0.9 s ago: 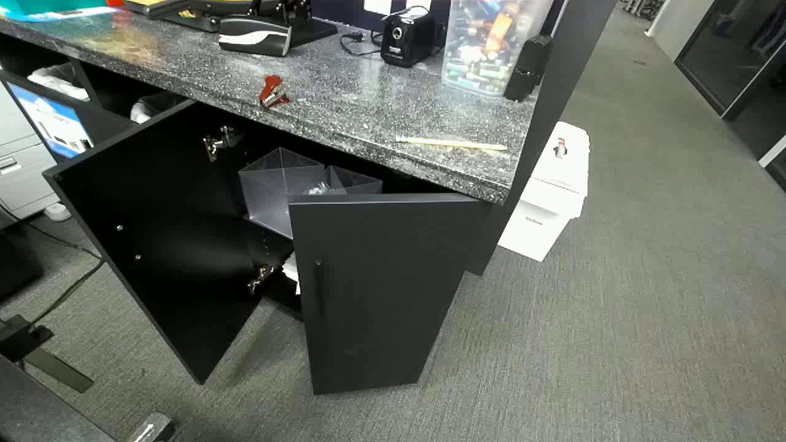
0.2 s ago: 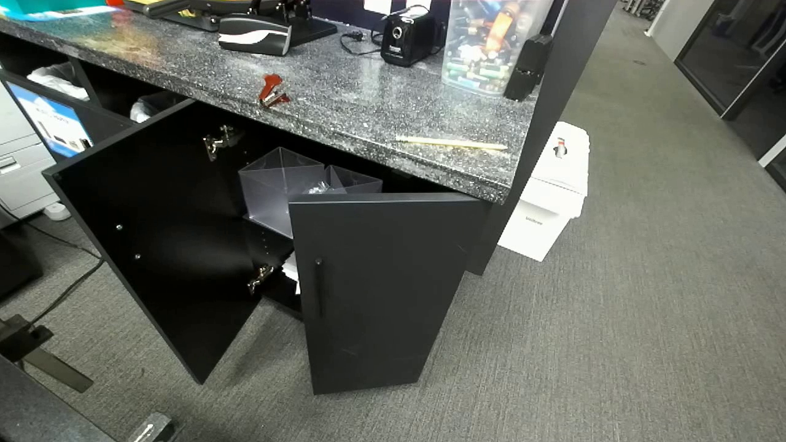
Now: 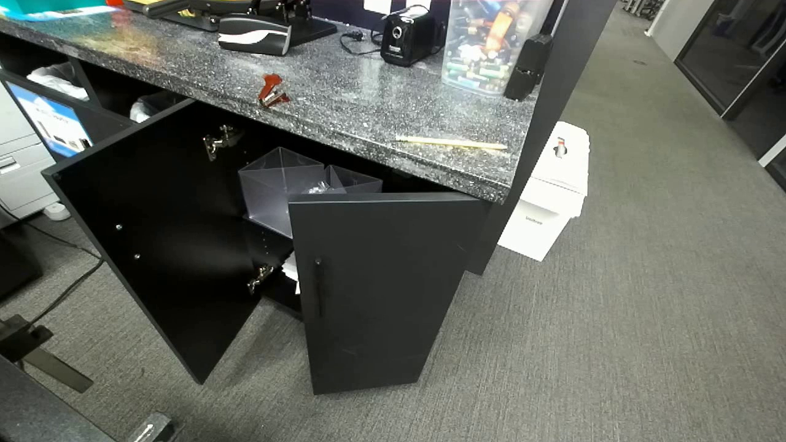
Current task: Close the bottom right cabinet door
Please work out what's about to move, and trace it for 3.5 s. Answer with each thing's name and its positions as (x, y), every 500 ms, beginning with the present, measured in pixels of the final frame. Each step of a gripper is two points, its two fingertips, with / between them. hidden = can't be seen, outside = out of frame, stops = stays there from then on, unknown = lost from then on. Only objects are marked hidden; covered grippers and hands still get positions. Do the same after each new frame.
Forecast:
black cabinet door with handle: (379, 284) (379, 284) (379, 284) (379, 284) (380, 282) (383, 275) (388, 267) (394, 260)
black two-finger robot gripper: outside outside (308, 188)/(386, 208) (312, 274)/(382, 291) (313, 302)/(373, 318) (316, 276)/(370, 291) (323, 250)/(373, 266) (331, 227)/(378, 243)

